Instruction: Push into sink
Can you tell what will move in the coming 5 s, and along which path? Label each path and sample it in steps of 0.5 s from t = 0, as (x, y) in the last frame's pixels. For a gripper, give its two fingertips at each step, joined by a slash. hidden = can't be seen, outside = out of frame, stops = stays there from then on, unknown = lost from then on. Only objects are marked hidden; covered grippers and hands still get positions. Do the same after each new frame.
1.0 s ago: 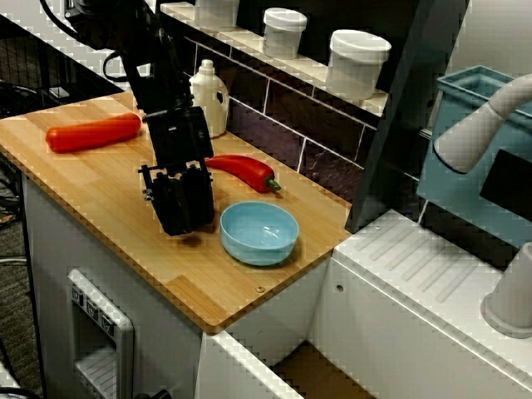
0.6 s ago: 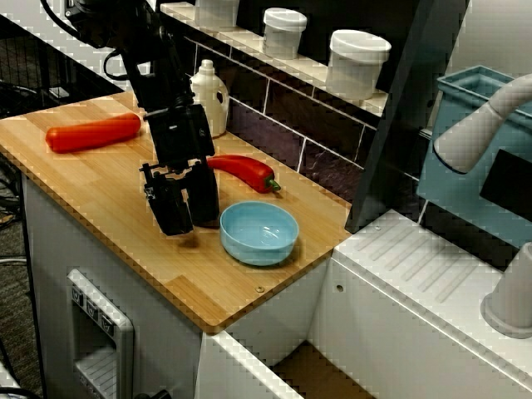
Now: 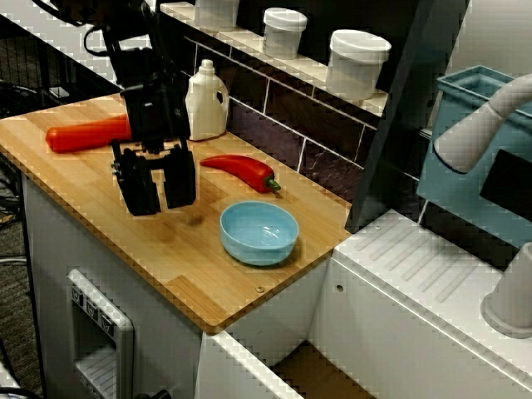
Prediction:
light blue bowl: (259, 233) (259, 233) (259, 233) (259, 233) (259, 233) (259, 233) (259, 233) (259, 233) (259, 233) (263, 236) (282, 254)
black robot gripper: (146, 211)/(181, 204) (144, 189)/(182, 180) (141, 178)/(182, 165) (134, 140)/(179, 127) (129, 108)/(172, 97) (128, 116)/(169, 106) (141, 167)/(172, 157) (178, 189)/(193, 186) (205, 195)/(217, 194) (219, 212)/(233, 211) (229, 230)/(245, 230)

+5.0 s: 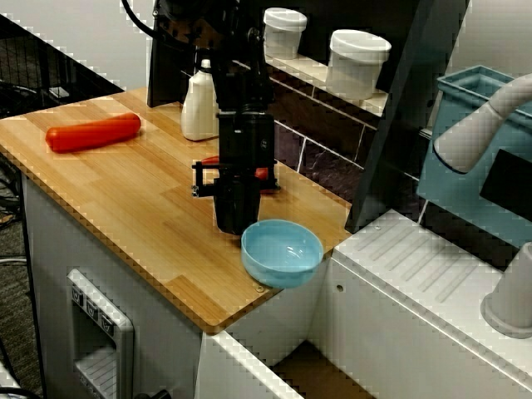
light blue bowl: (282, 254) (290, 259) (290, 259) (290, 259) (290, 259) (303, 300) (316, 341) (327, 374) stops
black robot gripper: (229, 230)/(245, 230) (235, 231)/(251, 231) (228, 221)/(243, 220) (222, 207)/(236, 206) (228, 218)/(244, 218) (241, 230)/(260, 231) (254, 243)/(276, 243) (265, 253)/(290, 254) (262, 253)/(293, 254) stops

